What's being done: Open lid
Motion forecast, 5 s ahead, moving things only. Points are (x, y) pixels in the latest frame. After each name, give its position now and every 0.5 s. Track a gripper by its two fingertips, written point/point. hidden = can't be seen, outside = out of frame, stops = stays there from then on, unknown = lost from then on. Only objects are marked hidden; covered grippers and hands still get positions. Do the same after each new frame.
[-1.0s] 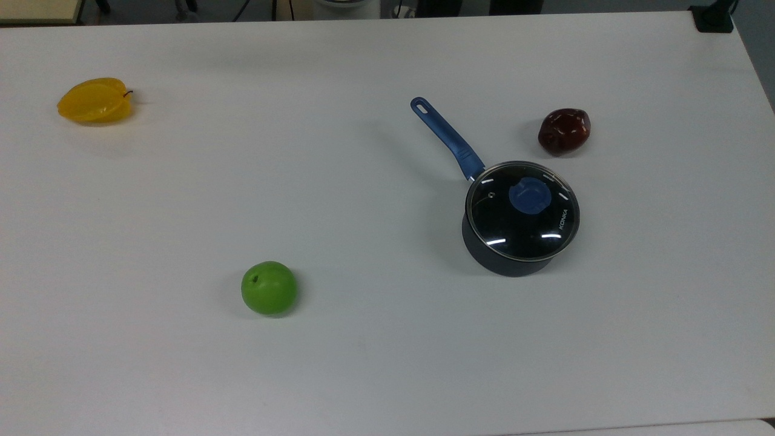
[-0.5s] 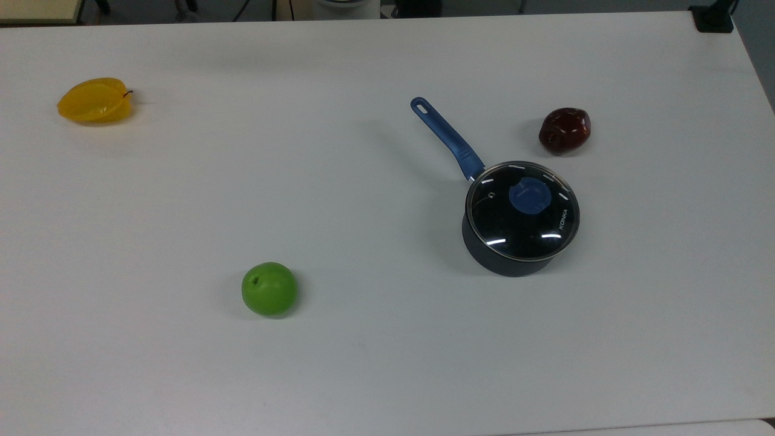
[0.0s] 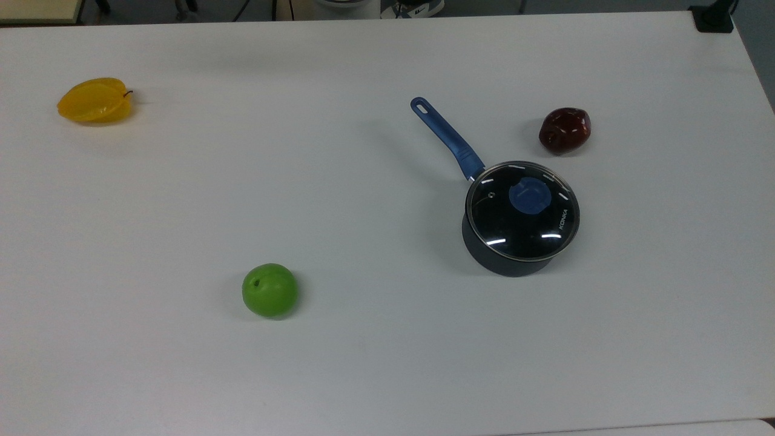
black two-finger robot gripper: outside outside (293, 45)/(368, 52) (402, 109)/(461, 138) (453, 138)/(507, 172) (478, 164)/(528, 201) (489, 174)/(540, 207) (500, 175)/(547, 208) (505, 177)/(556, 210) (509, 178)/(562, 212) (514, 185)/(553, 210)

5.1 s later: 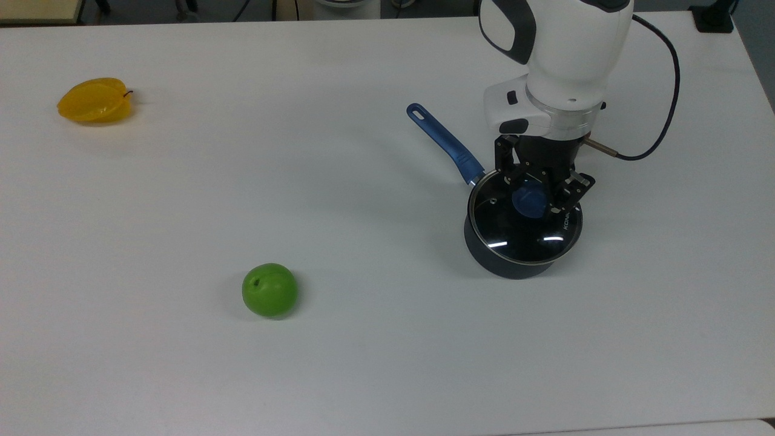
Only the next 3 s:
glass lid with blue knob: (526, 214) (484, 185) (406, 131) (338, 125) (325, 166) (332, 189) (333, 193)
black two-finger robot gripper: (515, 187)/(551, 210) (468, 156)/(506, 178) (386, 106)/(423, 124) (316, 107)/(352, 123) (304, 150)/(339, 165) (312, 172)/(346, 185) (299, 169)/(349, 184)

